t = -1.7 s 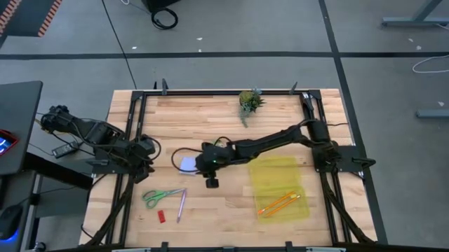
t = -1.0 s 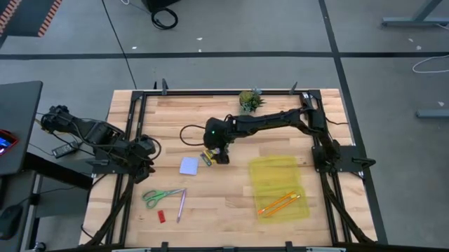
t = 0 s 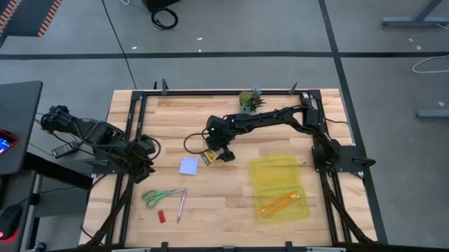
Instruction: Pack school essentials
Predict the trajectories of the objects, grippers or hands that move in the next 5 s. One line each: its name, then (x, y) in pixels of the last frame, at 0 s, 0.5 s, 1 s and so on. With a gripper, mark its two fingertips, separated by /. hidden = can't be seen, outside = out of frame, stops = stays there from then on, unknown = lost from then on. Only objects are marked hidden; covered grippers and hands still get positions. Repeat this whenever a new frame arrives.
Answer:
crayon box: (215, 152) (215, 152) (216, 153) (217, 154) (222, 161) (240, 177) (265, 196) (284, 206) (286, 206) (288, 208) (288, 209)
robot's left gripper: (153, 164)/(155, 171) (153, 164)/(155, 171) (153, 164)/(155, 171) (152, 164)/(154, 171) (152, 163)/(154, 170) (154, 159)/(155, 167) (157, 152)/(158, 160) stops
robot's right gripper: (217, 160)/(210, 145) (218, 160)/(211, 147) (218, 159)/(212, 147) (218, 160)/(213, 147) (223, 166)/(219, 152) (241, 185)/(238, 171) (266, 202)/(263, 186) (284, 214)/(281, 198) (288, 213)/(285, 198) (292, 217)/(289, 200) (297, 217)/(293, 198)

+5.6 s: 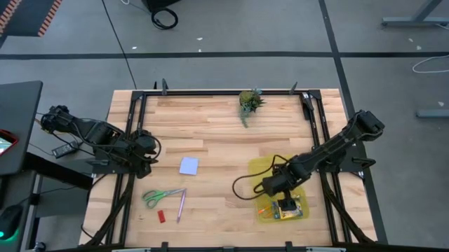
robot's left gripper: (156, 154)/(158, 161) (159, 148)/(161, 156) (169, 152)/(169, 161) (170, 155)/(171, 163) (167, 151)/(167, 158) (167, 157)/(167, 163) stops
robot's right gripper: (281, 205)/(277, 186) (256, 191)/(253, 172) (232, 174)/(232, 156) (216, 166)/(217, 149) (194, 164)/(196, 147) (188, 170)/(190, 153) (189, 174)/(190, 158) (191, 174)/(193, 157) (196, 174)/(198, 159) stops

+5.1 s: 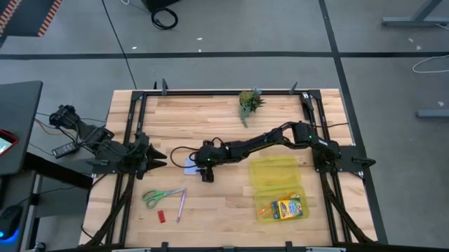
light blue sticky note pad: (193, 166) (194, 167) (194, 167) (194, 167) (194, 167) (194, 167) (194, 167) (195, 167) (199, 171) (211, 178) (220, 180)
robot's left gripper: (167, 158)/(167, 164) (167, 158)/(167, 164) (167, 158)/(167, 164) (167, 158)/(167, 164) (167, 158)/(167, 164) (167, 158)/(167, 164) (167, 159)/(167, 165) (166, 160)/(166, 166) (166, 167)/(166, 174) (167, 171)/(167, 177) (167, 171)/(167, 178)
robot's right gripper: (197, 172)/(198, 160) (203, 171)/(203, 159) (199, 168)/(200, 156) (196, 168)/(197, 156) (195, 168)/(196, 156) (195, 168)/(196, 157) (195, 168)/(196, 157) (196, 169)/(197, 157) (203, 174)/(204, 163) (224, 183)/(222, 171) (222, 181)/(218, 169)

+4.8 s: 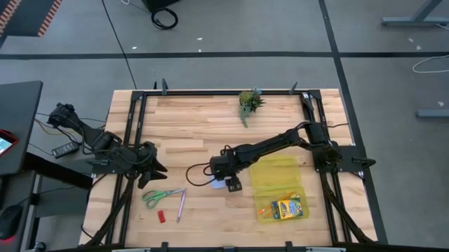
light blue sticky note pad: (219, 180) (221, 180) (221, 180) (222, 180) (224, 174) (226, 170) (227, 167) (231, 168) (243, 177) (257, 187) (268, 198)
robot's right gripper: (228, 182)/(225, 170) (215, 186)/(209, 175) (219, 191)/(210, 183) (220, 190)/(212, 182) (218, 179)/(212, 173) (215, 171)/(215, 171) (217, 169)/(217, 169) (220, 170)/(220, 170) (225, 177)/(225, 177) (238, 185)/(238, 185) (258, 192)/(258, 191)

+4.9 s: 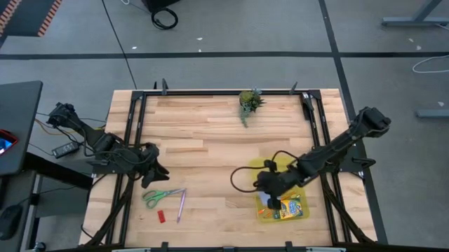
light blue sticky note pad: (268, 196) (267, 207) (267, 209) (270, 209) stops
robot's left gripper: (169, 173)/(169, 179) (169, 173)/(170, 178) (169, 174)/(170, 179) (170, 174)/(170, 179) (170, 174)/(170, 179) (169, 177)/(171, 183) (161, 187)/(163, 194) (161, 189)/(163, 198) stops
robot's right gripper: (256, 189)/(256, 189) (255, 198)/(255, 198) (256, 202)/(256, 202) (262, 201)/(262, 201) (263, 206)/(264, 203) (258, 206)/(259, 200) (256, 186)/(256, 181) stops

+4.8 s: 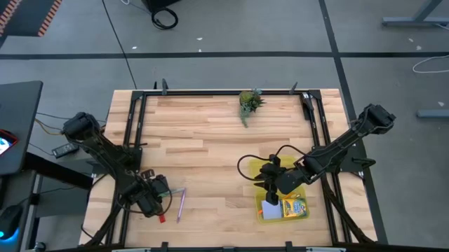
green-handled scissors: (161, 196) (159, 195) (158, 194) (165, 192) (187, 183) (211, 179) (239, 186) (260, 187) (272, 185) (274, 190) (275, 194)
robot's left gripper: (159, 190)/(161, 198) (160, 193)/(162, 200) (158, 192)/(160, 197) (166, 192)/(168, 196) (187, 181)/(189, 186) (211, 177)/(214, 182) (238, 182)/(240, 187) (260, 184)/(263, 189) (272, 181)/(275, 186) (276, 187)/(279, 192) (274, 191)/(277, 196)
robot's right gripper: (254, 184)/(255, 179) (254, 184)/(255, 179) (254, 184)/(255, 179) (254, 184)/(255, 178) (263, 175)/(263, 169) (274, 166)/(275, 161) (281, 156)/(282, 151) (288, 150)/(288, 145) (288, 147)/(289, 142) stops

